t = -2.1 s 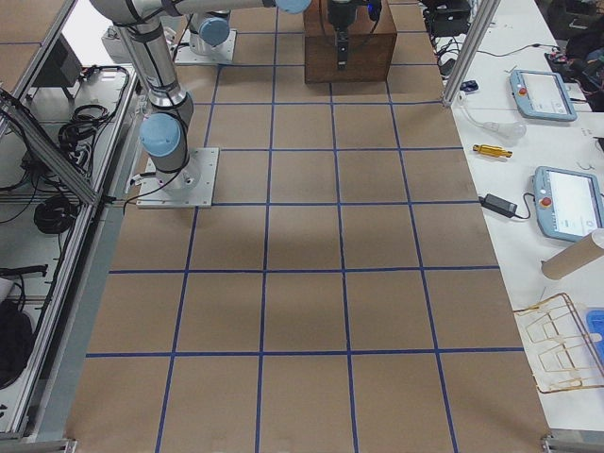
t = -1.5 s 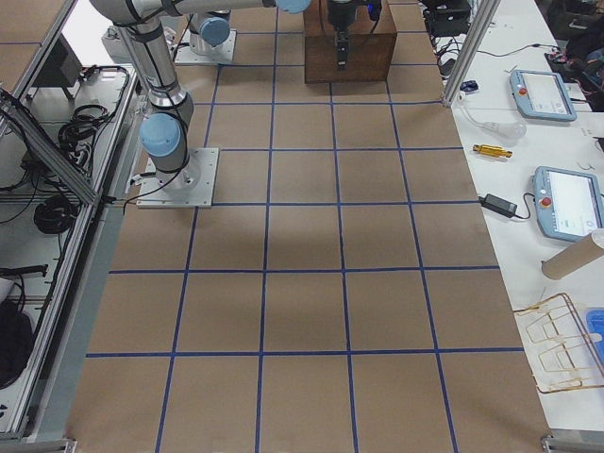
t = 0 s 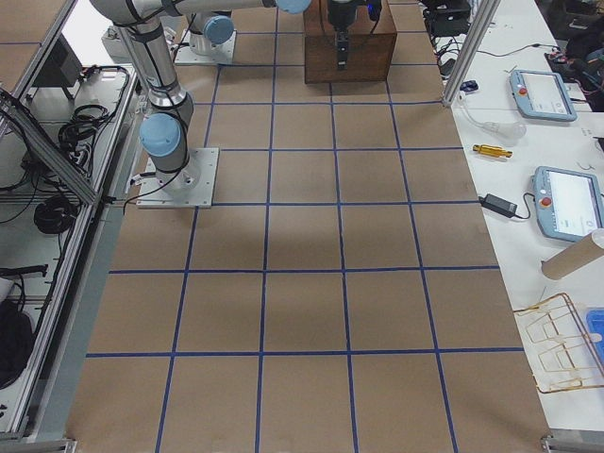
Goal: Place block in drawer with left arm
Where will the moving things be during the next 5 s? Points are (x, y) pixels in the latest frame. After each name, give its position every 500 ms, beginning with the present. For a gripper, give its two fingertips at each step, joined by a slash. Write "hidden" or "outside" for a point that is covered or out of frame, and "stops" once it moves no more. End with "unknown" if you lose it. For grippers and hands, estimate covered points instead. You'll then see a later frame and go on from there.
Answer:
robot's left gripper: (298, 18)/(300, 21) (297, 16)/(300, 19) (297, 14)/(299, 17) (298, 13)/(300, 16) (300, 9)/(303, 12) outside outside outside/(295, 1) (303, 10)/(287, 8) (297, 10)/(281, 7) (295, 12)/(279, 9)

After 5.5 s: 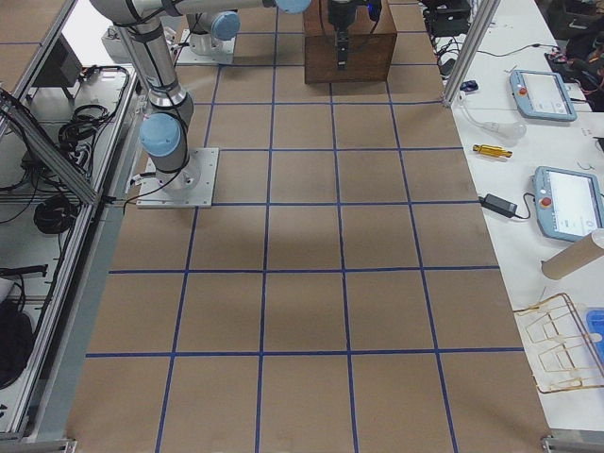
robot's left gripper: (295, 14)/(280, 12) (295, 16)/(280, 13) (295, 16)/(280, 14) (294, 17)/(282, 15) (293, 17)/(284, 16) (294, 11)/(285, 10) outside outside (313, 5)/(303, 2) (312, 14)/(302, 11) (312, 16)/(301, 13)

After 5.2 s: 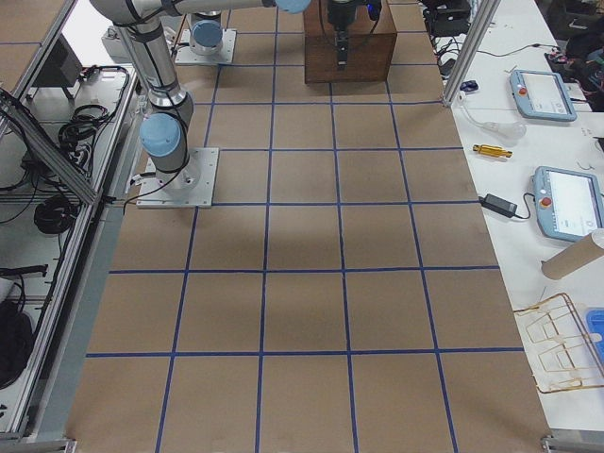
robot's left gripper: (311, 17)/(301, 14) (310, 20)/(300, 17) (310, 23)/(299, 20) (311, 23)/(296, 19) (315, 14)/(299, 11) (314, 3)/(298, 4) (311, 0)/(295, 3) outside/(300, 3) outside/(303, 2) outside/(302, 5) outside/(301, 7)

